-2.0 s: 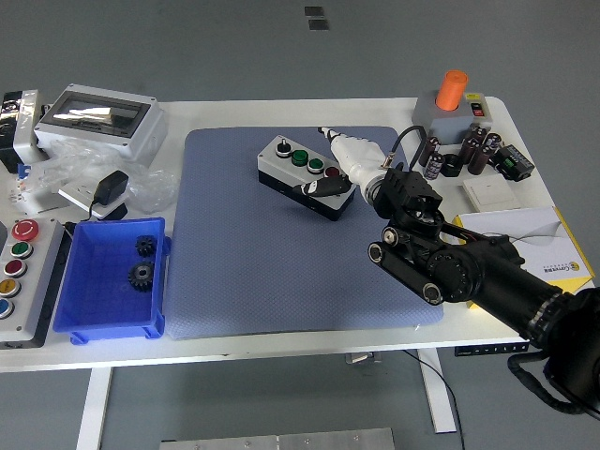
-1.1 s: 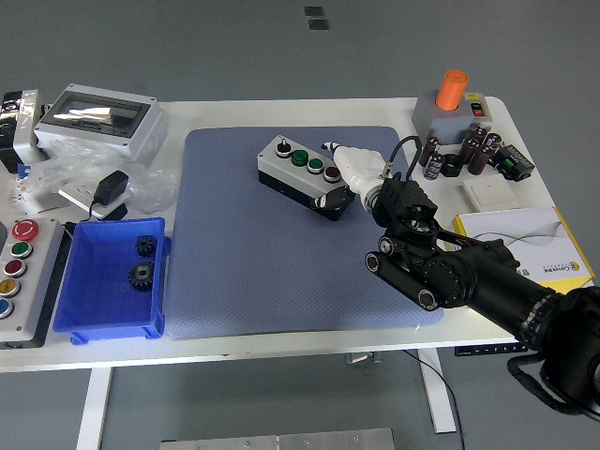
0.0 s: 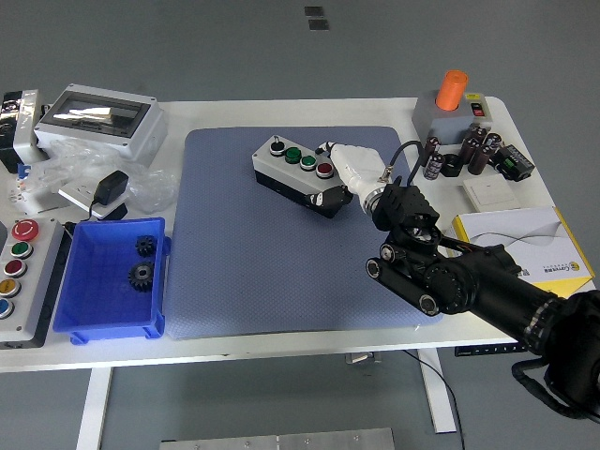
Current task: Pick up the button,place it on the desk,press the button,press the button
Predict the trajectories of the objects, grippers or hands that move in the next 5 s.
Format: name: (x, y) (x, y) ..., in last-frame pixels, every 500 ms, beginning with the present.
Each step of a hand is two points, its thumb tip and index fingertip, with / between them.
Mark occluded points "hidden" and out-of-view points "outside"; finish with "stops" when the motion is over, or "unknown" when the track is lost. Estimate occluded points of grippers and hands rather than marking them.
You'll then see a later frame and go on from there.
grey push-button control box: (300, 175) (295, 171) (289, 167) (278, 179) (267, 215) (275, 219) (279, 231) (279, 233) (282, 233) (284, 230) (285, 229)
white five-fingered robot hand: (307, 199)/(316, 151) (304, 187)/(312, 146) (296, 179)/(305, 140) (292, 191)/(297, 149) (285, 227)/(289, 183) (292, 232)/(295, 189) (298, 245)/(300, 204) (300, 247)/(301, 209) (307, 246)/(300, 197) (309, 241)/(300, 190) (310, 243)/(301, 189)

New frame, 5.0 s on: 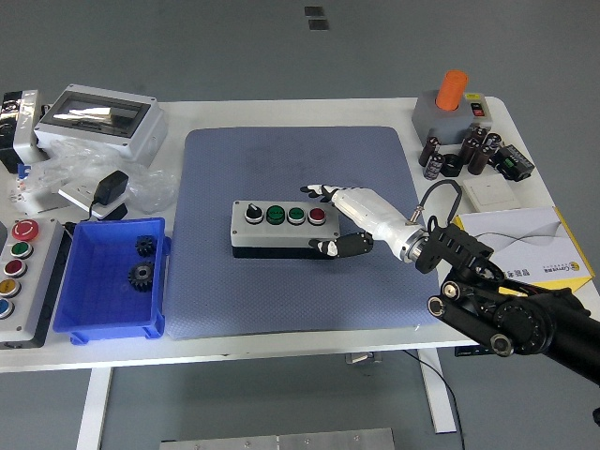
white five-fingered robot hand: (310, 243)/(301, 189) (311, 254)/(303, 185) (314, 228)/(318, 151) (318, 218)/(317, 144) (327, 220)/(309, 174) (337, 219)/(312, 199) (338, 227)/(318, 206) (338, 232)/(319, 209) (336, 227)/(315, 203) (322, 173)/(298, 146) (280, 213)/(275, 135)

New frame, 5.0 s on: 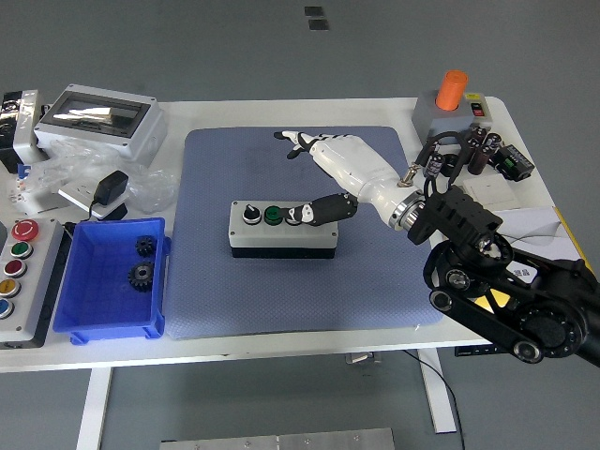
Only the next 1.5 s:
white five-fingered robot hand: (280, 213)/(275, 135) (285, 243)/(282, 166) (288, 262)/(283, 191) (286, 257)/(287, 188)

